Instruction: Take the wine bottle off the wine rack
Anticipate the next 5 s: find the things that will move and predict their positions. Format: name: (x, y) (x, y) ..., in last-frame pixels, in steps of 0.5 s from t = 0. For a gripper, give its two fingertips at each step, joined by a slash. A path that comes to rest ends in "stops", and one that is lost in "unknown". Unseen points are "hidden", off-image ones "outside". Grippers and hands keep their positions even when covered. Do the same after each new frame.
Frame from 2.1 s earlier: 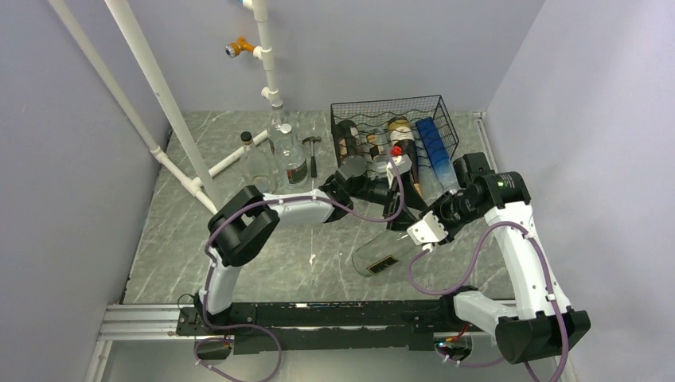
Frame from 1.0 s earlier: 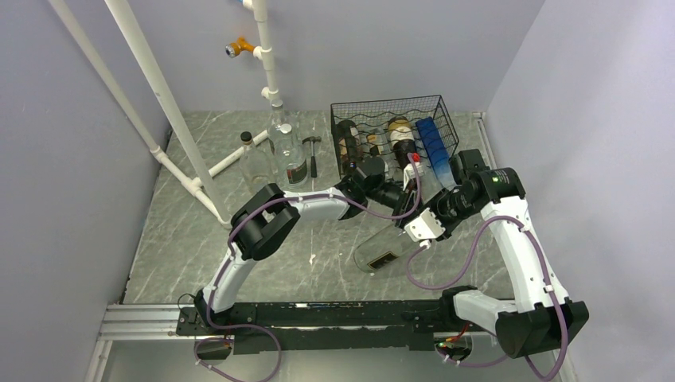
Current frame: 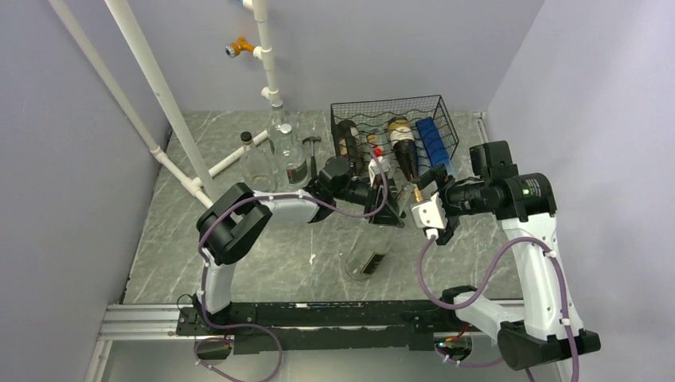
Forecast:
clear glass bottle with dark label: (373, 246) (367, 242) (357, 235) (345, 227) (331, 214) (308, 201) (290, 192) (278, 188) (272, 186) stops
robot's left gripper: (405, 217)/(404, 225) (390, 213)/(390, 223) (370, 210)/(373, 223) (355, 196)/(362, 208) (333, 176)/(343, 185) (309, 161)/(321, 168) (285, 157)/(298, 162) (269, 154)/(283, 158) (255, 141)/(284, 142) (251, 136)/(285, 137) (247, 133)/(280, 136)
robot's right gripper: (423, 218)/(412, 183) (412, 222)/(415, 181) (408, 207)/(423, 178) (412, 201)/(429, 177) (415, 198)/(434, 175) stops

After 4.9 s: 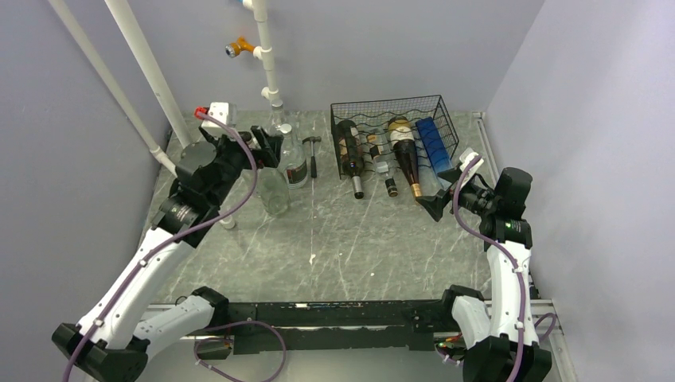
robot's left gripper: (248, 133)/(281, 135) (272, 139)/(299, 154) (329, 168)/(347, 191) (326, 180)/(344, 202) stops
robot's right gripper: (417, 197)/(438, 174) (417, 198)/(438, 175) (415, 203)/(433, 182) (417, 202)/(437, 185) (425, 183)/(449, 171) (422, 183)/(446, 175) (436, 185)/(460, 180) (432, 179)/(455, 172) (436, 180)/(453, 173) (437, 184)/(455, 176) (442, 193)/(460, 186)

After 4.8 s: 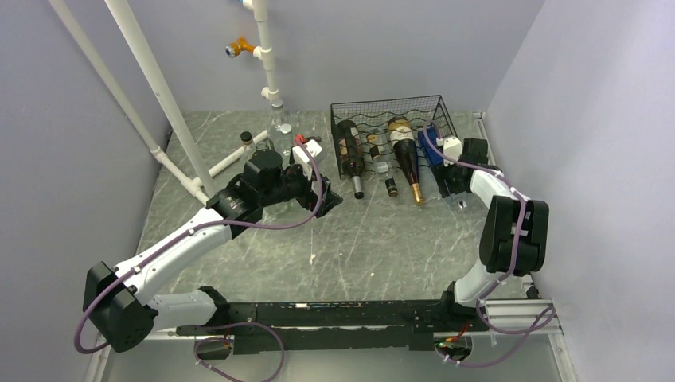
blue square bottle: (441, 163) (446, 169) (450, 179) (452, 190) (455, 199) (457, 209) (454, 224) (432, 233) (412, 234) (401, 234) (396, 233)
robot's left gripper: (322, 177)/(342, 199) (322, 177)/(341, 199) (322, 176)/(341, 199) (322, 176)/(341, 199) (322, 177)/(342, 199) (330, 182)/(346, 207) (352, 213)/(355, 247) (383, 215)/(386, 248) (396, 212)/(402, 245) (402, 219)/(406, 251) (404, 220)/(408, 249)
robot's right gripper: (441, 191)/(458, 184) (447, 193)/(465, 187) (453, 200)/(472, 194) (456, 210)/(475, 203) (460, 220)/(478, 210) (471, 229)/(487, 216) (478, 242)/(489, 224) (465, 246)/(469, 225) (438, 244)/(437, 222) (428, 242)/(427, 220) (422, 240)/(421, 218)

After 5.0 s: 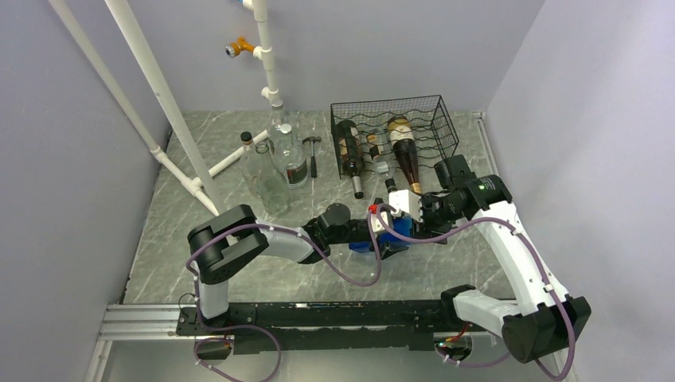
blue square bottle: (395, 233) (394, 233) (380, 237) (371, 235) (365, 231) (366, 225) (369, 221) (372, 217) (378, 218) (382, 219) (395, 218)
robot's left gripper: (404, 220)/(408, 248) (405, 224)/(408, 245) (390, 224)/(396, 244) (377, 222)/(386, 241) (369, 215)/(380, 233) (366, 211)/(379, 228) (366, 206)/(379, 223) (373, 201)/(387, 218) (383, 204)/(397, 221) (385, 202)/(399, 219) (393, 198)/(411, 224)
robot's right gripper: (422, 240)/(421, 218) (421, 241)/(420, 219) (407, 233)/(411, 202) (409, 201)/(426, 180) (416, 189)/(430, 186) (415, 190)/(426, 188) (412, 191)/(421, 190) (400, 194)/(410, 195) (392, 193)/(402, 192) (394, 190)/(401, 188) (404, 187)/(412, 184)

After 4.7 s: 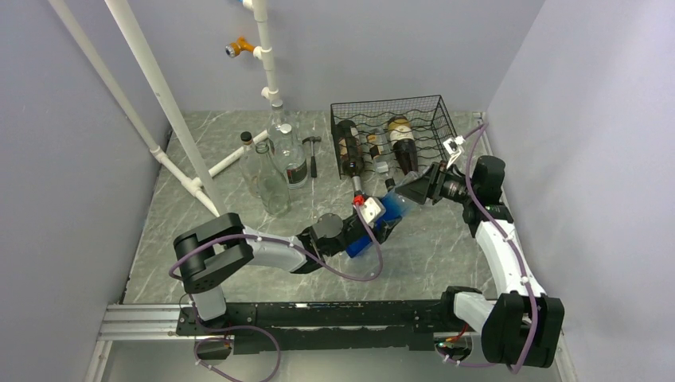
blue square bottle: (383, 218) (407, 218) (431, 214) (455, 197) (472, 179) (477, 160) (477, 142) (472, 135) stops
robot's left gripper: (387, 199)/(402, 219) (392, 196)/(410, 225) (362, 175)/(380, 200) (340, 178)/(356, 206) (331, 189)/(346, 218) (328, 185)/(343, 216) stops
robot's right gripper: (396, 187)/(404, 185) (409, 188)/(418, 184) (429, 184)/(444, 179) (459, 168)/(476, 166) (476, 146)/(494, 145) (483, 128)/(502, 129) (475, 109)/(493, 109) (462, 106)/(480, 103) (467, 103)/(490, 101) (471, 99)/(497, 96) (482, 84)/(514, 79)

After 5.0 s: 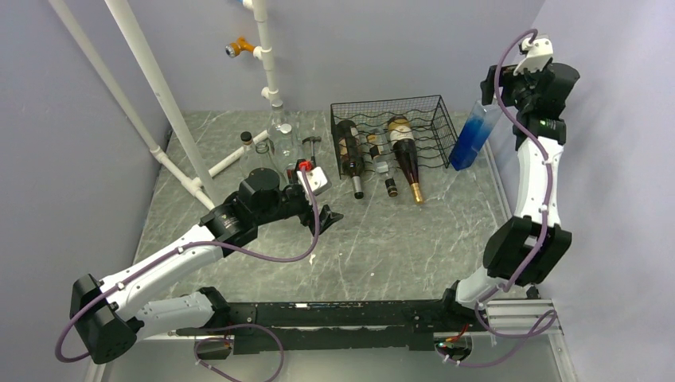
small clear bottle with black cap: (381, 161) (381, 161) (381, 161) (381, 161) (381, 161) (381, 161) (381, 161) (381, 161) (382, 163) (388, 175) (393, 180)
robot's right gripper: (483, 83)/(515, 78) (467, 105)/(500, 93) (435, 151)/(458, 138) (412, 176)/(431, 164) (400, 183)/(421, 170) (384, 191)/(406, 180) (379, 179)/(397, 173) (382, 187)/(393, 183) (388, 187)/(395, 185) (397, 196)/(404, 194) (405, 200)/(413, 198)

